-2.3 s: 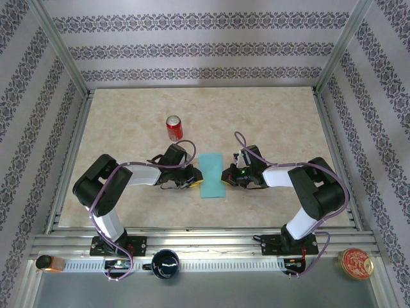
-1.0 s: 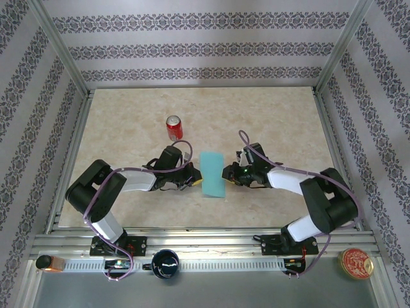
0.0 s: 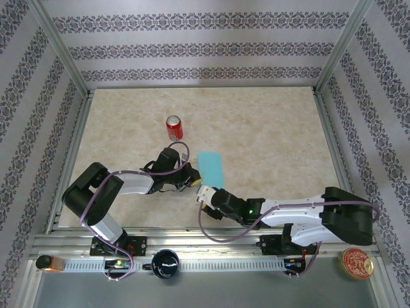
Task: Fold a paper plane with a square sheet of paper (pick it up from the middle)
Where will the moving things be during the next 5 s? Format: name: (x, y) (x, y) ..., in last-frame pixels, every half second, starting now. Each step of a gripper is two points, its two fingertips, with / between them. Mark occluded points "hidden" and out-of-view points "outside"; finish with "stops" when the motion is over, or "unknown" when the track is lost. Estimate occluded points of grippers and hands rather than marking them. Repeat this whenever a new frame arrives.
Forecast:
light blue paper sheet: (211, 174) (211, 174) (210, 173) (208, 173) (208, 172) (208, 172) (207, 173) (206, 175) (206, 177) stops
robot's left gripper: (202, 178)/(202, 178) (201, 179)/(201, 179) (200, 176)/(201, 176) (199, 177)/(199, 177) (199, 176)/(199, 176) (199, 176)/(199, 176) (198, 177)/(198, 177) (192, 179)/(198, 174) (191, 159)/(197, 156) (198, 163)/(202, 161) (201, 169)/(204, 168)
robot's right gripper: (204, 203)/(209, 193) (204, 193)/(208, 186) (204, 191)/(207, 187) (204, 189)/(206, 186) (206, 186)/(206, 186) (205, 187)/(206, 186) (204, 189)/(205, 188) (206, 187)/(207, 187) (203, 188)/(203, 188) (202, 191)/(202, 191) (202, 195)/(203, 195)

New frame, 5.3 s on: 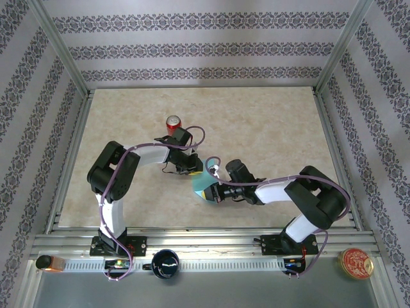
robot's right gripper: (202, 194)/(202, 194) (207, 189)/(207, 189) (208, 186)/(209, 186) (209, 187)/(209, 187) (209, 187)/(209, 187) (211, 186)/(211, 186) stops

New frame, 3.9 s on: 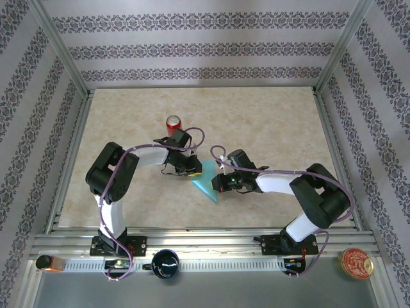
robot's left gripper: (198, 173)/(201, 173) (198, 173)/(201, 173) (198, 174)/(201, 173) (198, 174)/(201, 173) (198, 174)/(201, 173) (198, 174)/(201, 173) (197, 165)/(201, 164) (196, 178)/(196, 178) (205, 183)/(205, 183) stops

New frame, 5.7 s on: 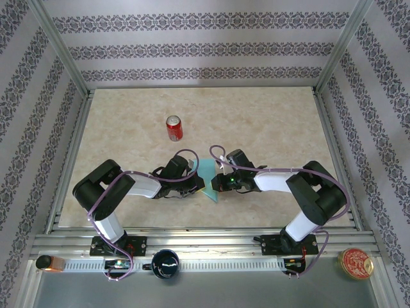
robot's left gripper: (205, 186)/(205, 186) (205, 186)/(205, 186) (205, 186)/(205, 186) (205, 186)/(205, 186) (205, 186)/(205, 186) (205, 186)/(205, 186) (205, 186)/(205, 186) (205, 186)/(205, 186) (206, 179)/(207, 179) (206, 187)/(206, 187) (197, 182)/(198, 182)
robot's right gripper: (212, 185)/(213, 185) (208, 184)/(210, 184) (205, 198)/(206, 198) (208, 198)/(208, 198) (210, 199)/(210, 199) (214, 202)/(215, 202) (212, 194)/(213, 194) stops

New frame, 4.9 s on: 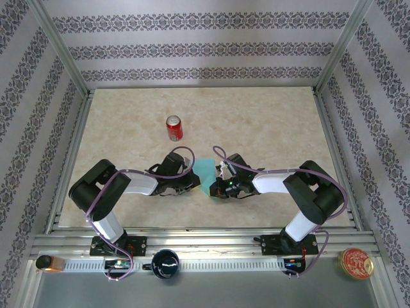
robot's left gripper: (199, 184)/(200, 183) (188, 180)/(189, 179) (198, 181)/(199, 180) (197, 182)/(198, 182) (198, 182)/(198, 182) (198, 182)/(198, 182) (198, 183)/(199, 183) (197, 183)/(197, 183) (189, 180)/(193, 177) (184, 180)/(190, 176) (184, 179)/(190, 175)
robot's right gripper: (210, 195)/(210, 195) (210, 195)/(210, 195) (210, 194)/(211, 194) (211, 194)/(211, 194) (202, 189)/(203, 189) (208, 194)/(209, 195) (216, 201)/(218, 201) (227, 202)/(228, 203) (218, 184)/(222, 185) (210, 184)/(213, 185) (209, 181)/(210, 181)

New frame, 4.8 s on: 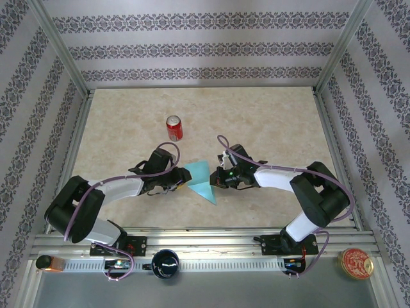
light blue paper sheet: (200, 180) (200, 178) (200, 178) (200, 178) (197, 176) (195, 175) stops
robot's left gripper: (185, 182)/(191, 178) (182, 180)/(188, 175) (187, 178)/(192, 173) (189, 176)/(193, 172) (192, 172)/(192, 171) (188, 164)/(188, 163) (186, 168)/(186, 168) stops
robot's right gripper: (209, 183)/(210, 183) (209, 179)/(209, 179) (209, 179)/(210, 179) (211, 178)/(211, 179) (213, 178)/(213, 178) (216, 179)/(222, 178) (203, 191)/(209, 186) (198, 189)/(203, 183) (200, 188)/(203, 185) stops

